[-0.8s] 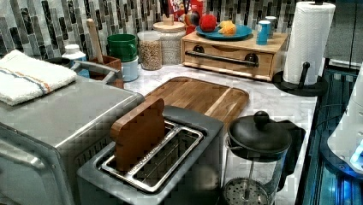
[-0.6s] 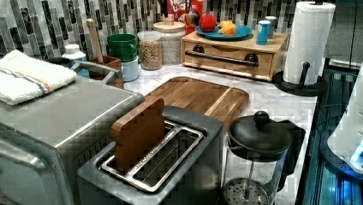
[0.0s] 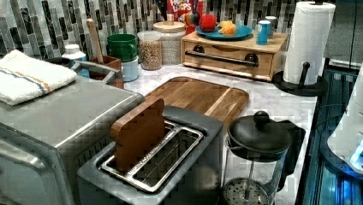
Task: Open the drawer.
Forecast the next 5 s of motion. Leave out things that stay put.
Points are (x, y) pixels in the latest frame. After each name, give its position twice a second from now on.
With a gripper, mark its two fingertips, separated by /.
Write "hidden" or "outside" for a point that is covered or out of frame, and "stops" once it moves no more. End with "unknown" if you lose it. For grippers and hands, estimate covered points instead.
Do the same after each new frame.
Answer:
black robot gripper: (164, 16)/(190, 5) (173, 21)/(196, 12) (180, 25)/(199, 15) (192, 29)/(208, 19) (196, 30)/(211, 21) (196, 42)/(209, 32) (199, 52)/(211, 40) (203, 55)/(215, 44) (204, 59)/(216, 49) (207, 69)/(219, 57) (210, 76)/(221, 65)

